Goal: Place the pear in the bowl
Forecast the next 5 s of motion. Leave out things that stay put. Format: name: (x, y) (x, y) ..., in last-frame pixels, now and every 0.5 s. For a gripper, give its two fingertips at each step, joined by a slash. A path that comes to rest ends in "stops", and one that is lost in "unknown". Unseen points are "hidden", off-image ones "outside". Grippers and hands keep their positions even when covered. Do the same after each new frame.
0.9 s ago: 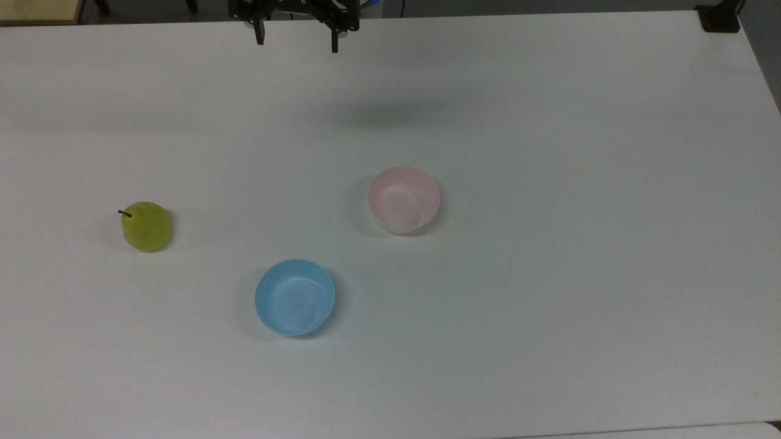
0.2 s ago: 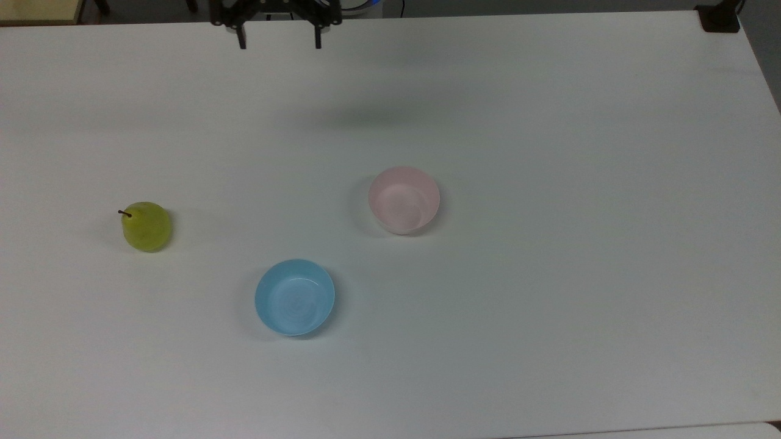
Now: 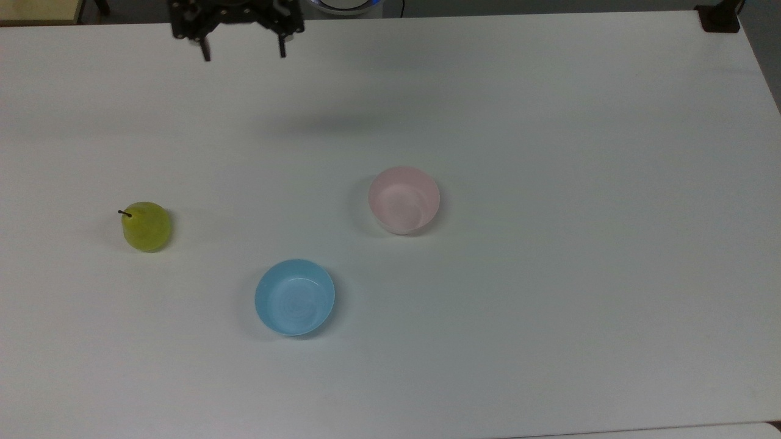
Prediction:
green pear: (146, 227) (146, 227) (146, 227) (149, 227) (148, 227) (142, 224) (157, 210) (228, 200) (314, 196) (376, 190) (392, 189)
black two-finger gripper: (207, 61)/(283, 57) (143, 150)/(213, 149) (119, 201)/(184, 202) (120, 229)/(184, 231) (123, 236)/(173, 241) (120, 238)/(163, 243) (135, 225)/(181, 230) (203, 215)/(251, 219) (291, 209)/(336, 217) (353, 201)/(396, 211) (370, 198)/(411, 209)

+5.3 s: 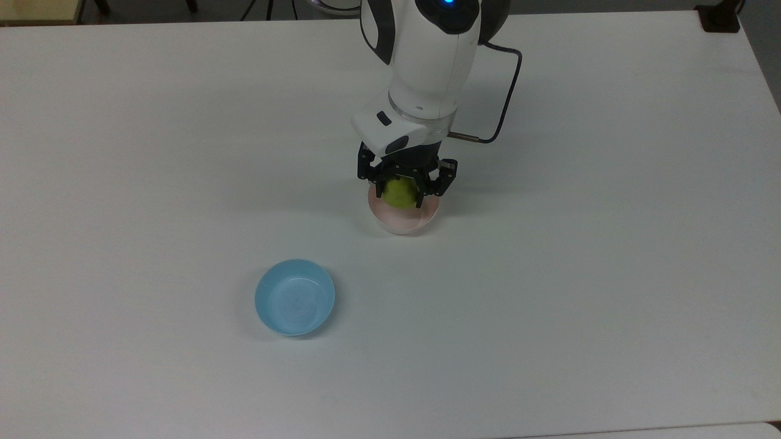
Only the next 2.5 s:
black two-finger gripper: (378, 196)/(419, 207) (373, 204)/(412, 215) (374, 202)/(424, 215) (361, 190)/(423, 204) (324, 143)/(393, 156) (299, 89)/(372, 94)

